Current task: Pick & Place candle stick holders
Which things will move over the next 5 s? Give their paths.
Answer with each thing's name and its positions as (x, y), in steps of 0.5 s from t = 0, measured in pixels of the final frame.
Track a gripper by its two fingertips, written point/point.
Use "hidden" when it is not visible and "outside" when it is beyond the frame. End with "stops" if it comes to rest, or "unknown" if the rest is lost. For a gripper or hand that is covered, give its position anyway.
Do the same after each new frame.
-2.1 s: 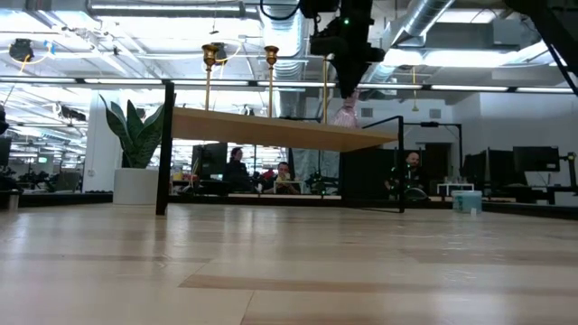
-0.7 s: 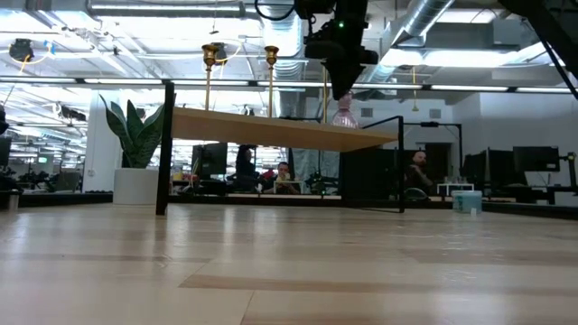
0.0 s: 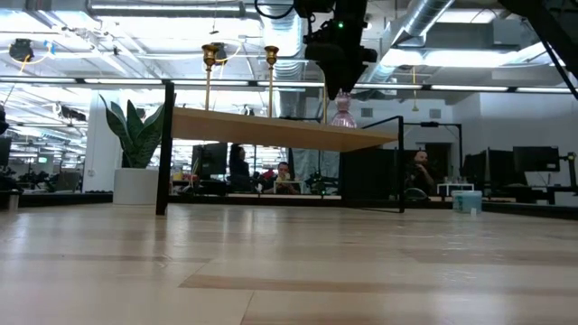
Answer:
robot's left gripper: outside outside outside (104, 83)/(105, 66) outside outside outside outside outside outside outside
robot's right gripper: (332, 101)/(343, 98) (327, 78)/(341, 78) (344, 10)/(357, 19) outside outside outside outside outside stops

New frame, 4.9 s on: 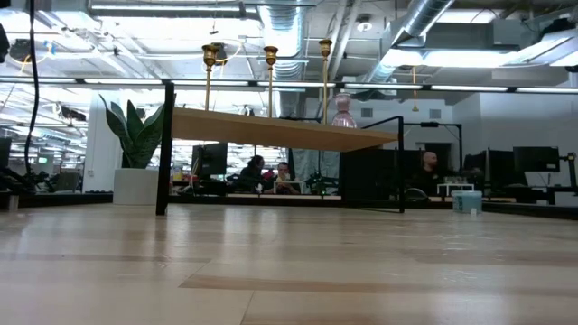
pink glass candlestick holder: hidden hidden hidden (135, 8) (237, 11) (248, 53) (255, 80) (256, 84) (256, 87) (262, 77) (272, 60)
robot's left gripper: outside outside outside outside outside (238, 56)/(240, 53) (240, 66)/(242, 64) (242, 71)/(244, 68) (241, 76)/(243, 74) (241, 61)/(243, 58) (239, 12)/(241, 9)

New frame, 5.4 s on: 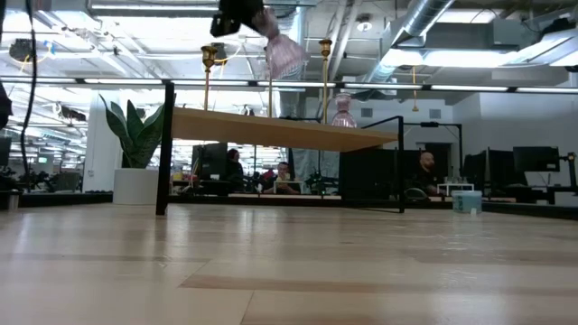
pink glass candlestick holder: (280, 46) (276, 71) (274, 88) (275, 94) stops
robot's left gripper: (263, 28)/(264, 26) (269, 57)/(270, 55) (266, 79)/(267, 77) (265, 81)/(266, 80) (265, 82)/(266, 80) (265, 83)/(266, 80) (268, 82)/(269, 79) (270, 80)/(272, 76) (257, 32)/(259, 26) outside outside
robot's right gripper: outside outside/(390, 1) outside/(390, 1) outside/(390, 0) outside outside outside outside outside outside (261, 44)/(261, 44)

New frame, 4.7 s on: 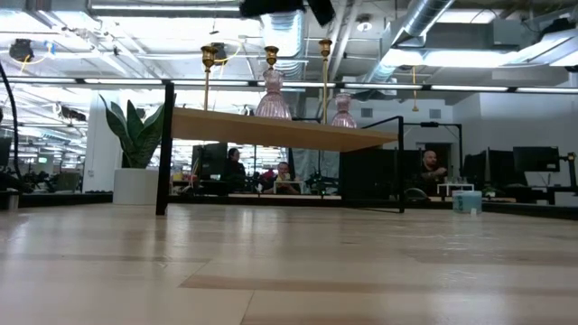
robot's right gripper: (244, 14)/(244, 14) (262, 73)/(262, 73) (269, 95)/(269, 95) (276, 103)/(276, 103) (282, 97)/(282, 97) (253, 94)/(253, 94) (268, 103)/(268, 103) (280, 112)/(280, 112) (301, 11)/(301, 11) outside outside

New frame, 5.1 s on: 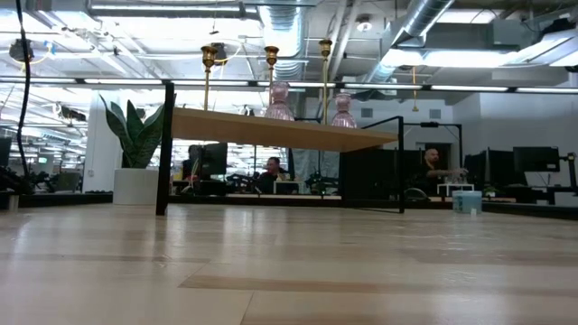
pink glass candlestick holder: hidden hidden hidden hidden hidden hidden (20, 104) (81, 38) hidden (204, 43) (202, 68)
robot's left gripper: outside outside outside outside outside outside outside outside outside (188, 34)/(190, 31) (193, 61)/(195, 59)

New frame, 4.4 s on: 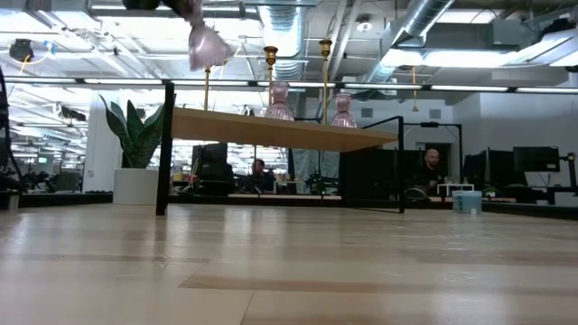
pink glass candlestick holder: (204, 38) (202, 63) (201, 80) (201, 86) (201, 88) (196, 88) (204, 89) stops
robot's left gripper: (189, 17)/(191, 14) (194, 59)/(195, 58) (191, 64)/(193, 63) (192, 72)/(194, 71) (193, 73)/(195, 72) (193, 74)/(197, 71) (203, 73)/(208, 69) (188, 29)/(190, 23) outside (209, 40)/(209, 40) (216, 76)/(216, 76)

